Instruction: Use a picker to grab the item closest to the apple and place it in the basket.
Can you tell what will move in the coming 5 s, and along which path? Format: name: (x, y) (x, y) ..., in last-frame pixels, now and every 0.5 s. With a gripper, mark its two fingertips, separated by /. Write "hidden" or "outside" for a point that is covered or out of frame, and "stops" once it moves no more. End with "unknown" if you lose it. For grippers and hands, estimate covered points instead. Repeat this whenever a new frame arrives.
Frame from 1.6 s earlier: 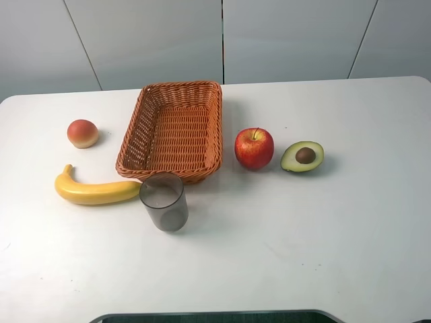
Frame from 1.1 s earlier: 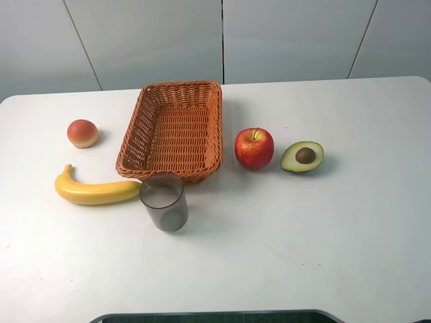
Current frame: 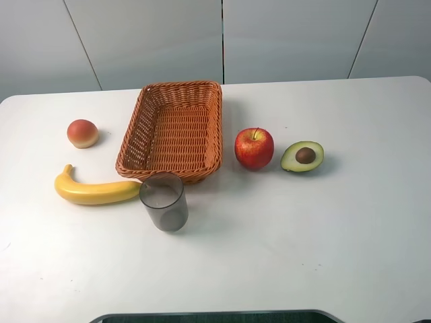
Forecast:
halved avocado: (302, 157) (302, 157) (302, 157) (302, 157) (302, 157) (302, 157) (302, 156) (301, 152) (305, 128) (309, 103) (254, 88)
black robot gripper: outside outside (325, 153)/(336, 125) (309, 167)/(318, 135) (306, 174)/(313, 139) (304, 179)/(311, 143) (303, 178)/(310, 145) (301, 173)/(310, 145) (298, 148)/(313, 124) (295, 123)/(317, 103) (234, 102)/(268, 89)

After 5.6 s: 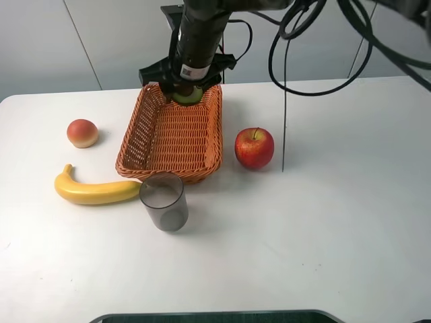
halved avocado: (186, 92) (184, 115) (181, 120) (174, 122) stops
black robot gripper: (167, 102)/(201, 93) (167, 124)/(200, 113) (164, 130)/(198, 118) (155, 113)/(199, 99) (197, 90)/(246, 78) (307, 80)/(365, 76) (405, 88)/(430, 85) outside outside outside outside

